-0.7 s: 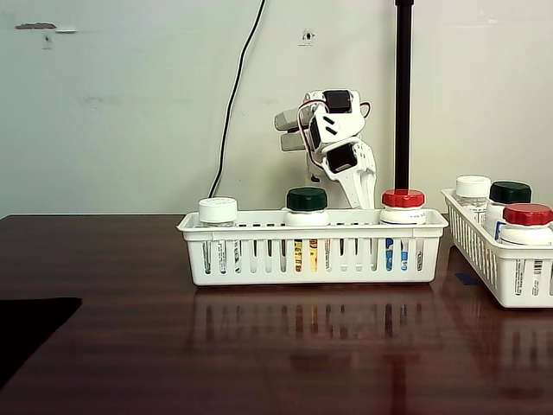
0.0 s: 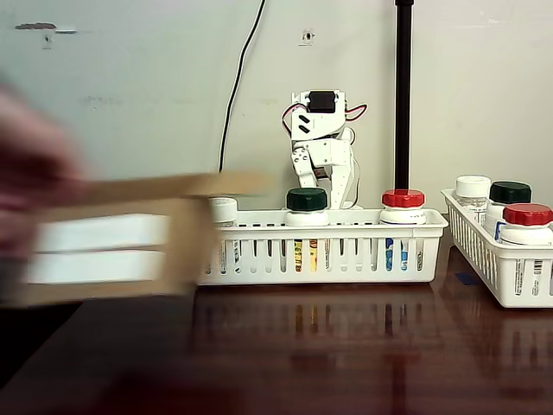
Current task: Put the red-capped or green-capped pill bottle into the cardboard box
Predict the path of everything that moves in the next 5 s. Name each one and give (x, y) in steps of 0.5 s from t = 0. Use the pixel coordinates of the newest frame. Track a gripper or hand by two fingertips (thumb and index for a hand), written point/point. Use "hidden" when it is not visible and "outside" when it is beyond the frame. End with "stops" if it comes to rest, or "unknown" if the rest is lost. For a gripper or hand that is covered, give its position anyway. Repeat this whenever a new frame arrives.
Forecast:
cardboard box labelled JOHN: (125, 242) (240, 273) (309, 292) (309, 292) (309, 292) (309, 292) (309, 292) (309, 292) (311, 292) (316, 291) (316, 292)
green-capped pill bottle: (507, 223) (507, 223) (507, 223) (507, 223) (507, 223) (505, 222) (504, 219) (467, 191) (380, 160) (338, 233) (334, 258)
red-capped pill bottle: (402, 232) (402, 232) (402, 232) (402, 232) (402, 232) (402, 232) (402, 232) (401, 232) (400, 232) (402, 231) (397, 201)
white robot gripper: (321, 212)/(334, 211) (316, 209)/(329, 209) (313, 190)/(330, 190) (335, 160)/(365, 157) (374, 154)/(418, 149) (380, 170)/(427, 162) (375, 193)/(423, 185) (381, 205)/(428, 197) (377, 219)/(423, 210) (381, 216)/(425, 208) (380, 184)/(423, 177)
human hand: (88, 187)/(56, 216) (113, 205)/(74, 233) (128, 216)/(85, 244) outside (239, 77)/(236, 83) (524, 174)/(539, 166) (519, 212)/(531, 194) (463, 193)/(491, 175) (365, 162)/(402, 144) (304, 213)/(342, 193) outside

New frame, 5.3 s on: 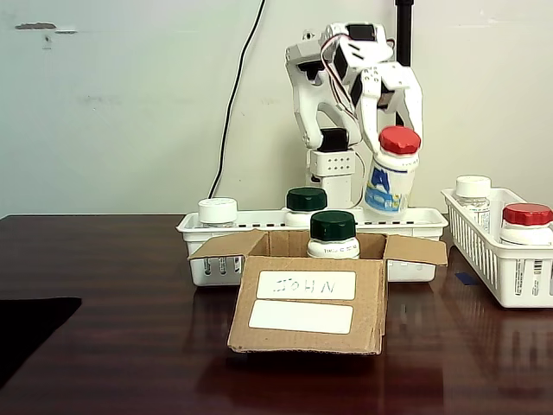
cardboard box labelled JOHN: (316, 292) (316, 292) (316, 292) (316, 292) (316, 292) (314, 291) (314, 291) (314, 291) (314, 291) (264, 269) hidden
green-capped pill bottle: (334, 258) (334, 258) (334, 258) (334, 261) (344, 263) (341, 263) (341, 263) (341, 263) (341, 263) (299, 235) hidden
red-capped pill bottle: (392, 173) (343, 147) (315, 164) (291, 189) (295, 236) (297, 255) (297, 255) (297, 255) (297, 255) (254, 227) hidden
white robot gripper: (377, 152)/(419, 145) (316, 128)/(366, 123) (285, 144)/(339, 143) (258, 167)/(313, 164) (265, 216)/(321, 214) (292, 176)/(324, 172) (319, 156)/(331, 155) (334, 179)/(345, 178) (331, 210)/(345, 210) (336, 220)/(352, 219) (341, 221)/(356, 220)
human hand: outside outside outside outside outside outside outside (64, 208)/(62, 266) (212, 231)/(203, 259) (194, 212)/(183, 238) outside

